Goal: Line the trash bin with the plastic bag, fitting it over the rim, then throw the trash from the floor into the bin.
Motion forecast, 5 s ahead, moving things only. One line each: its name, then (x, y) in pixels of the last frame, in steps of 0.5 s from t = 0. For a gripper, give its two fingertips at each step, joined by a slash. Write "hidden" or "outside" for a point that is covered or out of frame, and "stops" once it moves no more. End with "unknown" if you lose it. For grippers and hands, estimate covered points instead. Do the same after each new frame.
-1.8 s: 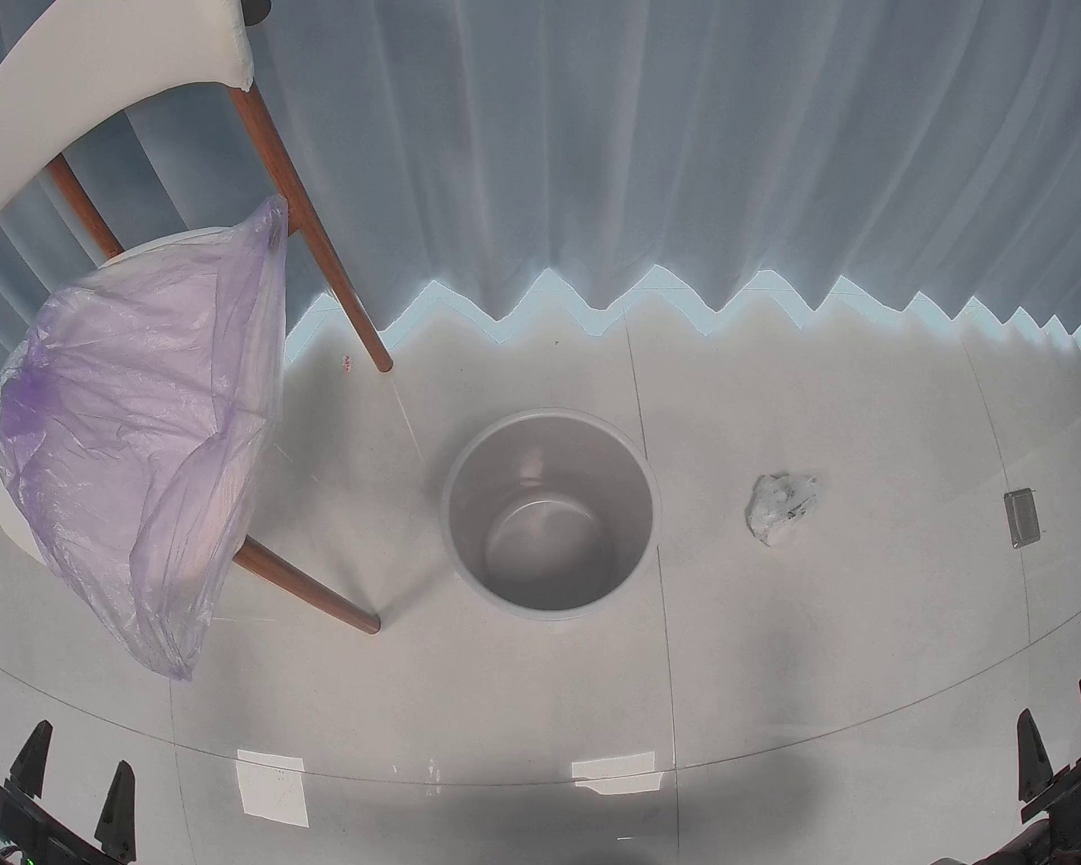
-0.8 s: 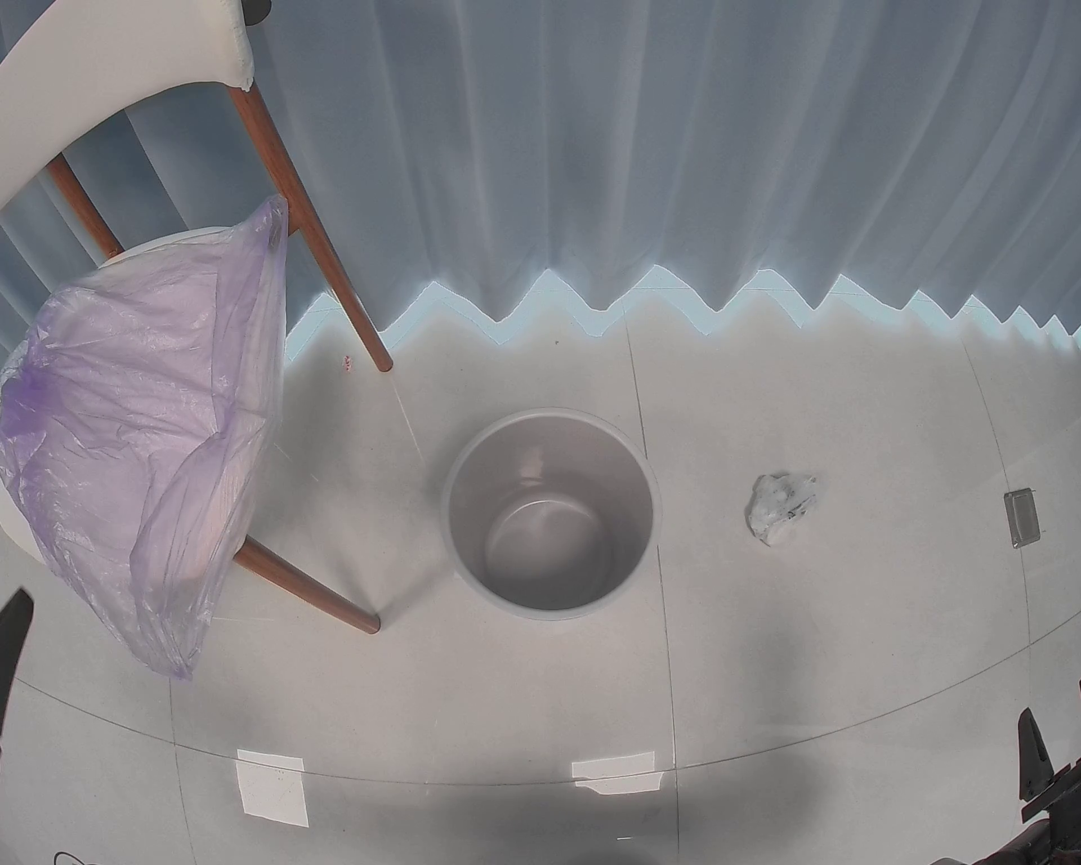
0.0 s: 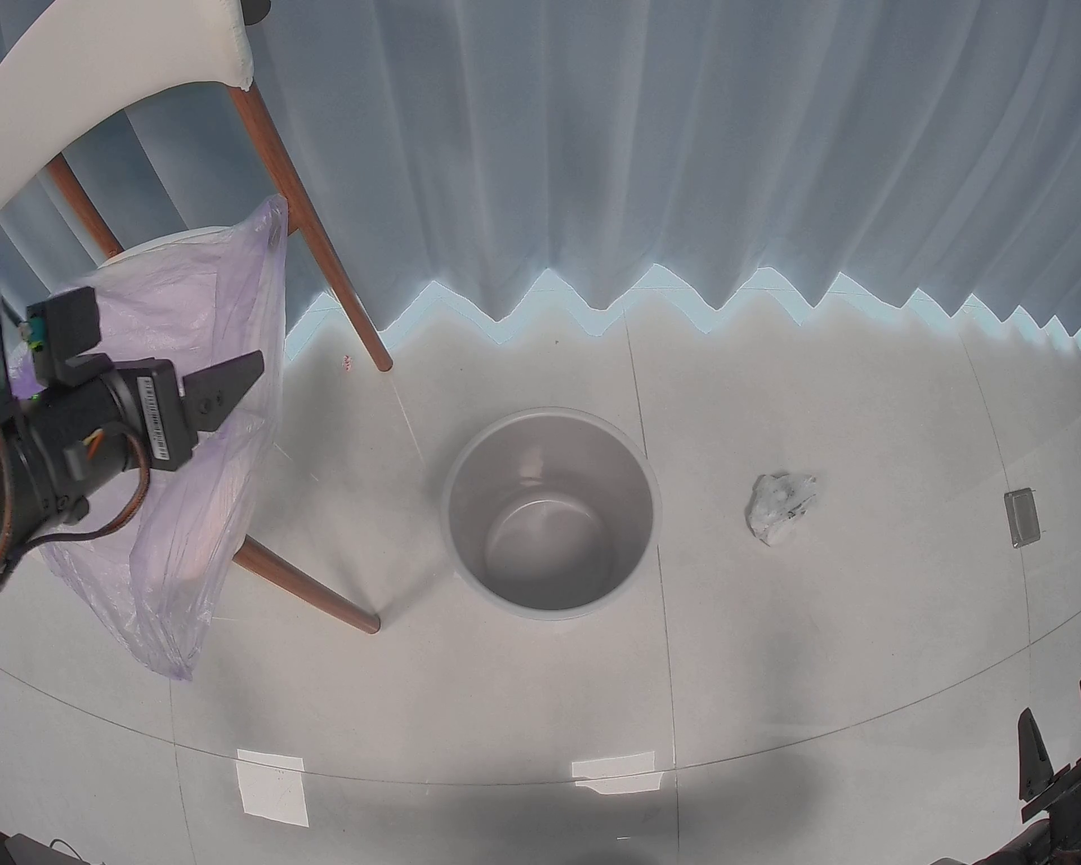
purple plastic bag: (149, 419) (149, 419) (149, 419) (135, 424) (122, 429) (150, 428) (178, 427) (206, 426) (346, 466) (441, 491) (486, 501)
robot's left gripper: (159, 366)/(260, 364) (193, 378)/(301, 419) (194, 391)/(294, 433) (240, 403)/(245, 405) (193, 353)/(198, 353) (135, 314)/(137, 311) (152, 286)/(154, 283) (290, 376)/(290, 374) (498, 455)/(499, 455) (636, 433)/(641, 433) (687, 411)/(691, 410)

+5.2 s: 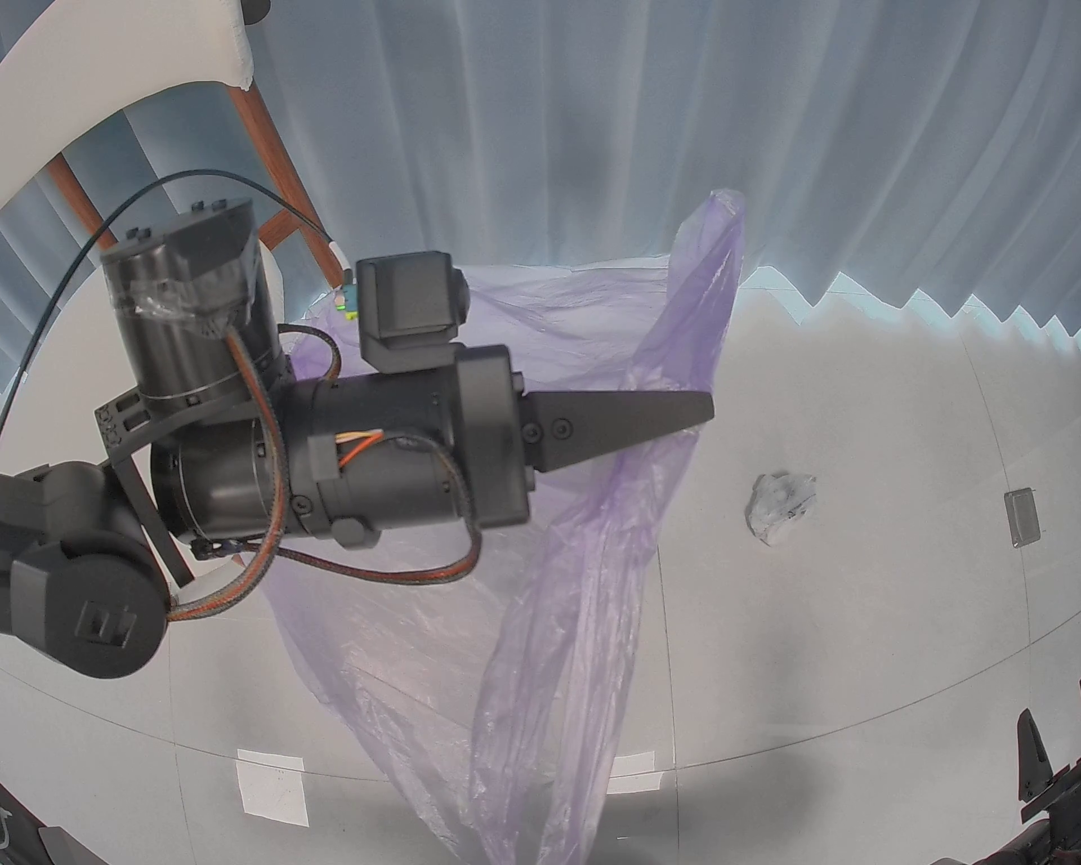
purple plastic bag: (500, 503) (547, 493) (540, 481) (517, 481) (551, 487) (546, 500) (525, 532) (522, 555) (511, 565) (503, 569) (498, 568)
robot's left gripper: (703, 410)/(708, 410) (703, 388)/(707, 387) (545, 369)/(548, 368) (532, 381)/(535, 380) (511, 423)/(515, 424) (512, 433)/(516, 435) (519, 435)/(523, 438) (532, 470)/(536, 473) (511, 480)/(515, 484) (486, 503)/(489, 508) (481, 503)/(485, 509)
robot's right gripper: (1026, 715)/outside (1026, 715)/outside (1026, 714)/outside (1026, 714)/outside (1026, 715)/outside (1024, 717)/(1080, 686) (1027, 714)/outside (1058, 618)/outside (937, 490)/(992, 500) (783, 474)/(847, 481) (738, 449)/(748, 449)

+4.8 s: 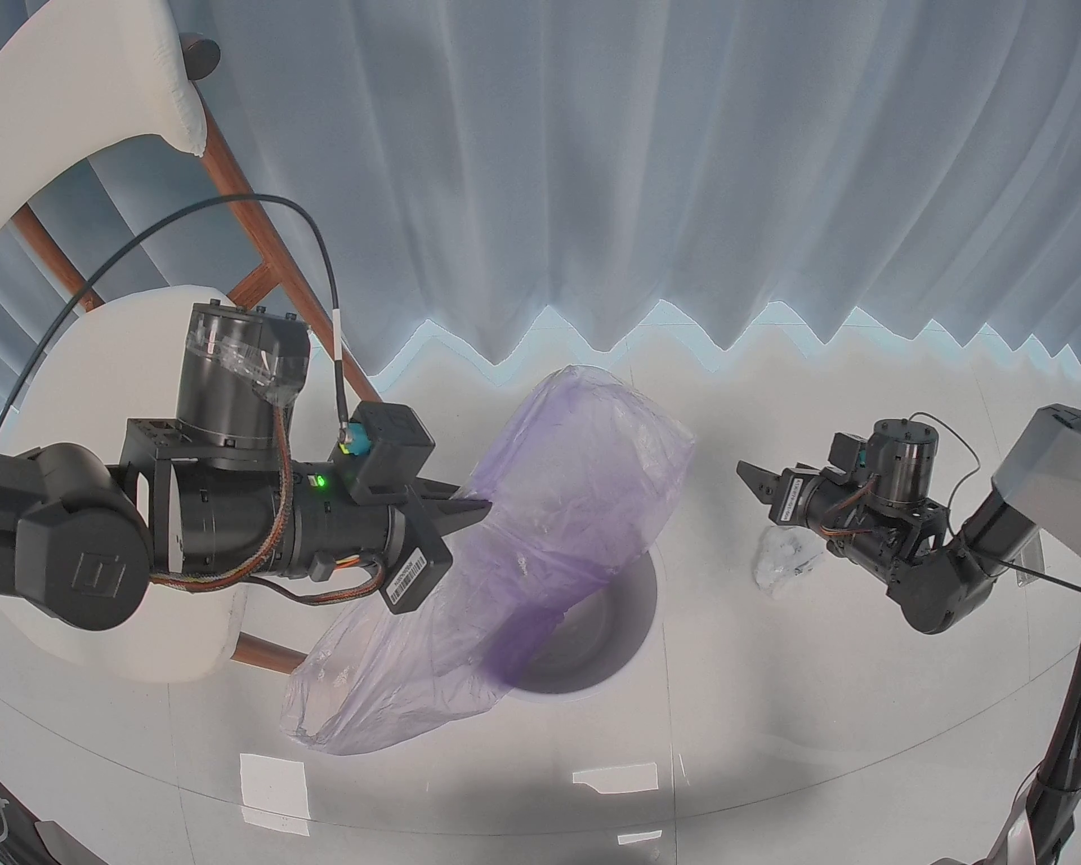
purple plastic bag: (500, 568) (495, 568) (454, 603) (453, 607) (469, 595) (488, 585) (487, 579) (483, 576) (484, 578) (496, 575) (504, 579)
robot's left gripper: (482, 504)/(486, 510) (473, 500)/(477, 506) (485, 478)/(488, 483) (502, 473)/(506, 478) (513, 468)/(517, 472) (545, 450)/(549, 454) (550, 455)/(554, 459) (552, 460)/(556, 464) (557, 459)/(561, 462) (572, 459)/(576, 463) (573, 482)/(577, 486)
robot's right gripper: (744, 469)/(798, 473) (687, 426)/(691, 426) (580, 506)/(585, 505) (555, 550)/(559, 549) (639, 536)/(644, 536) (578, 656)/(582, 655) (453, 681)/(458, 680) (501, 606)/(505, 606) (525, 648)/(530, 648) (420, 725)/(425, 724) (485, 629)/(489, 628)

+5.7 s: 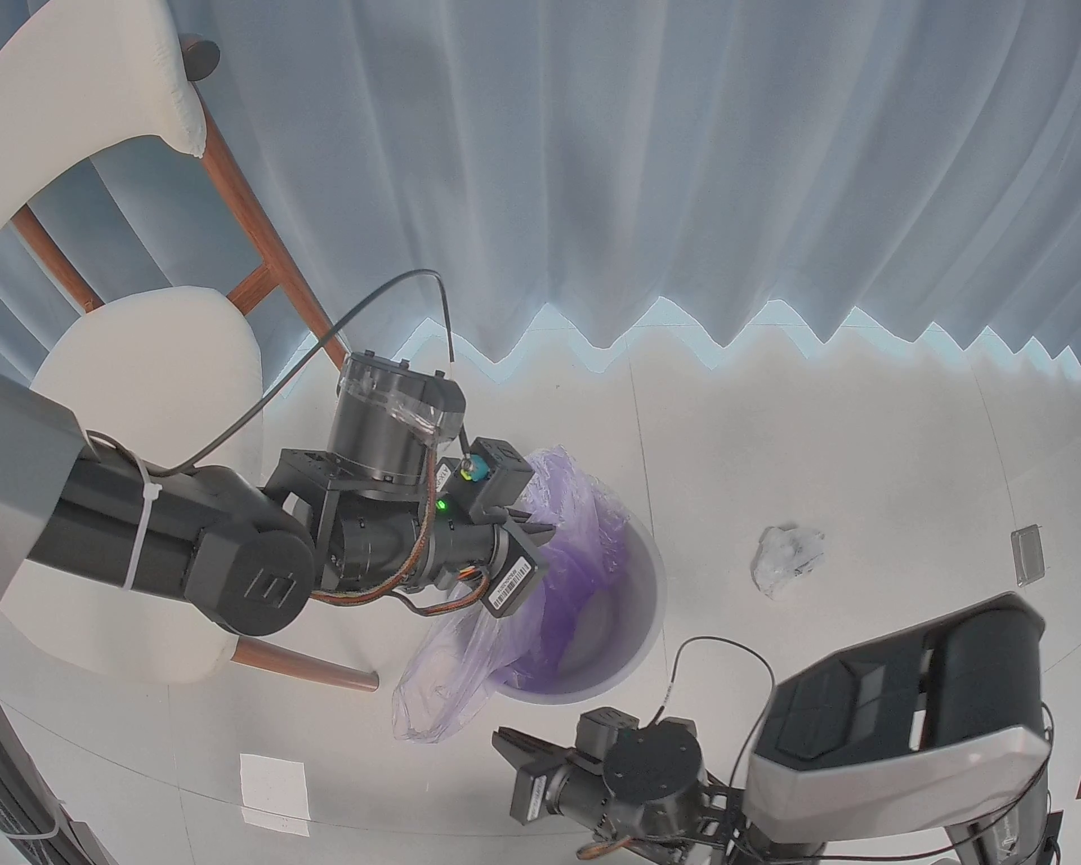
purple plastic bag: (513, 588) (527, 601) (541, 614) (548, 622) (554, 629) (556, 632) (564, 637) (569, 637) (562, 624) (541, 597) (537, 593)
robot's left gripper: (545, 528)/(549, 532) (503, 610)/(506, 614) (596, 660)/(598, 665) (575, 652)/(575, 658) (571, 697)/(570, 702) (584, 708)/(583, 714) (608, 719)/(608, 725) (604, 722)/(604, 728) (586, 722)/(587, 728) (576, 696)/(579, 701) (545, 649)/(586, 682)
robot's right gripper: (498, 735)/(503, 734) (664, 675)/(668, 675) (727, 565)/(730, 566) (716, 570)/(720, 571) (635, 532)/(699, 566) (597, 562)/(678, 583) (597, 599)/(680, 587) (646, 609)/(654, 607) (659, 575)/(663, 574) (611, 463)/(615, 464) (596, 468)/(600, 469)

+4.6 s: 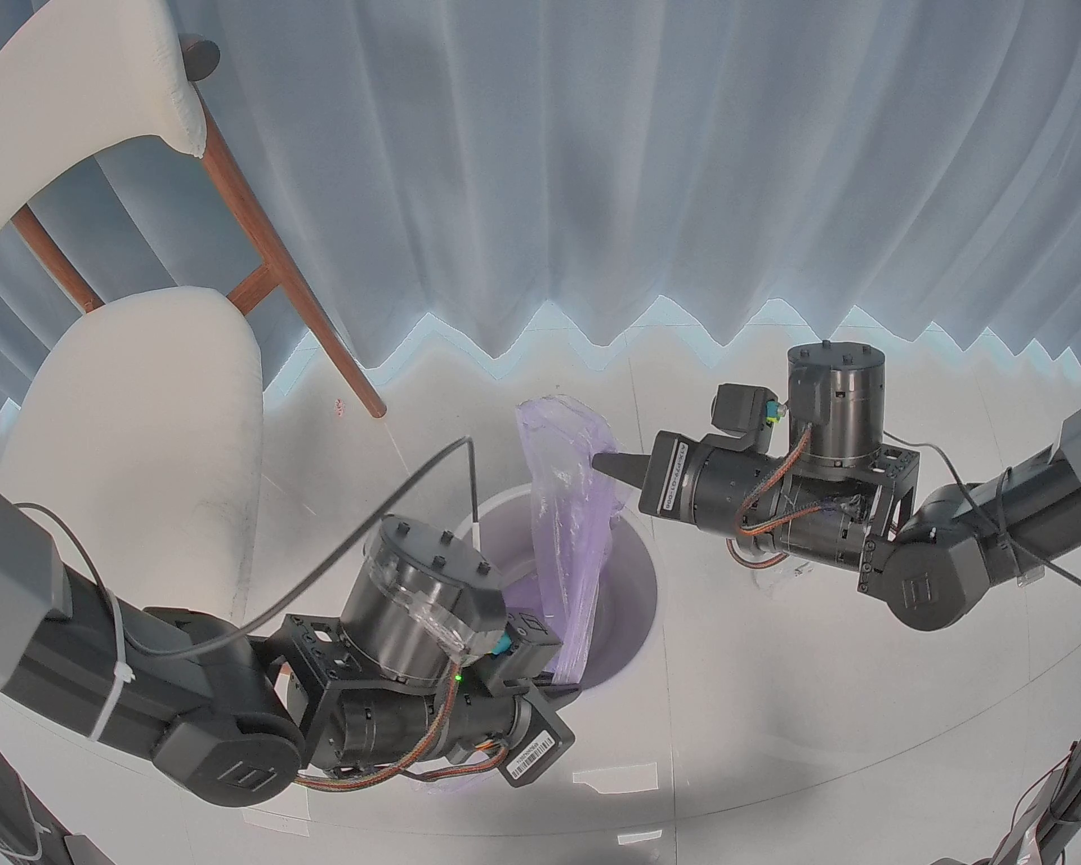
purple plastic bag: (537, 591) (537, 593) (547, 600) (555, 600) (561, 593) (562, 557) (563, 521) (563, 506) (563, 515) stops
robot's left gripper: (571, 692)/(575, 696) (533, 634)/(610, 688) (506, 621)/(620, 630) (401, 721)/(492, 776) (420, 669)/(503, 722) (473, 657)/(478, 659) (466, 527)/(470, 525) (471, 504)/(475, 501) (484, 500)/(487, 496) stops
robot's right gripper: (604, 461)/(608, 463) (596, 474)/(599, 476) (627, 490)/(630, 491) (648, 488)/(651, 489) (652, 486)/(655, 488) (667, 473)/(670, 474) (700, 397)/(702, 399) (698, 430)/(707, 437) (650, 474)/(692, 533) (618, 451)/(663, 517) (607, 463)/(639, 506)

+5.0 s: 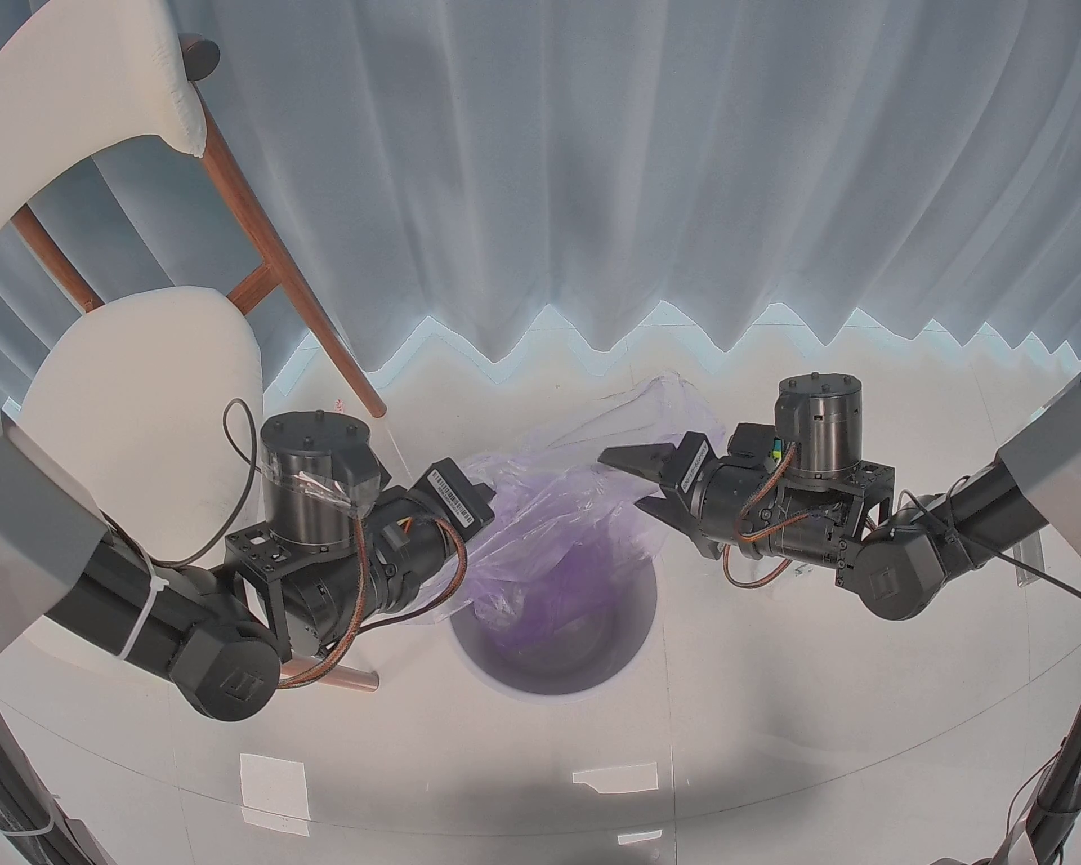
purple plastic bag: (569, 514) (569, 514) (565, 500) (558, 495) (548, 510) (545, 529) (549, 535) (554, 531) (551, 534) (551, 537) (554, 566)
robot's left gripper: (490, 496)/(493, 493) (473, 487)/(476, 484) (432, 479)/(435, 476) (404, 492)/(407, 490) (398, 541)/(401, 538) (397, 592)/(400, 590) (408, 612)/(411, 610) (412, 605)/(415, 602) (414, 606)/(417, 604) (408, 611)/(412, 609) (386, 649)/(390, 648)
robot's right gripper: (607, 463)/(639, 506) (641, 527)/(644, 531) (711, 497)/(713, 500) (690, 441)/(692, 444) (675, 489)/(677, 492) (683, 530)/(686, 532) (700, 549)/(703, 552) (690, 511)/(719, 551) (608, 452)/(650, 530) (602, 529)/(621, 553) (645, 661)/(649, 664)

